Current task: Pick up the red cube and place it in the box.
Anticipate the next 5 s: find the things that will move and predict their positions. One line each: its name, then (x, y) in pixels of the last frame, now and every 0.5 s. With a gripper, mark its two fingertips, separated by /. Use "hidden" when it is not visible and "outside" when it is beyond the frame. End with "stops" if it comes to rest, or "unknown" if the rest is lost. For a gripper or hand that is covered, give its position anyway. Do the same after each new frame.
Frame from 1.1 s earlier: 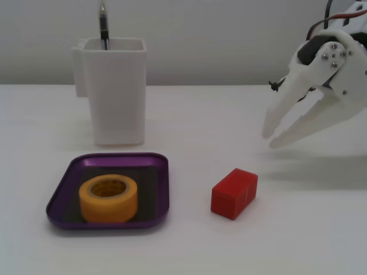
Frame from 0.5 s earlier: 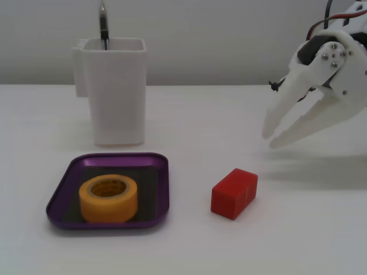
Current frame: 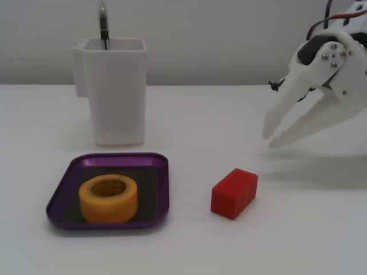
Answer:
red cube: (234, 194) (234, 194) (234, 194) (234, 194) (234, 194) (234, 194) (234, 194) (234, 194) (234, 194) (233, 193) (196, 156)
white robot gripper: (265, 137)/(271, 146) (265, 137)/(271, 146) (265, 137)/(271, 146) (262, 133)/(268, 142) (241, 107)/(250, 119) (210, 74)/(243, 95) (209, 111)/(254, 131) (208, 148)/(265, 167) (201, 179)/(269, 199) (203, 196)/(250, 210) (175, 167)/(208, 176)

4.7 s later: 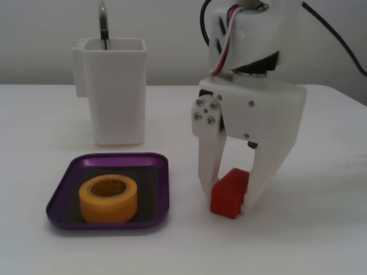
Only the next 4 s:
red cube: (233, 193) (171, 132) (133, 117) (137, 148) (138, 160) (137, 164) (135, 168) stops
white robot gripper: (210, 205)/(244, 213) (152, 142)/(184, 151) (114, 125)/(144, 136) (118, 158)/(150, 165) outside outside outside (255, 0)/(291, 34) (242, 120)/(284, 156)

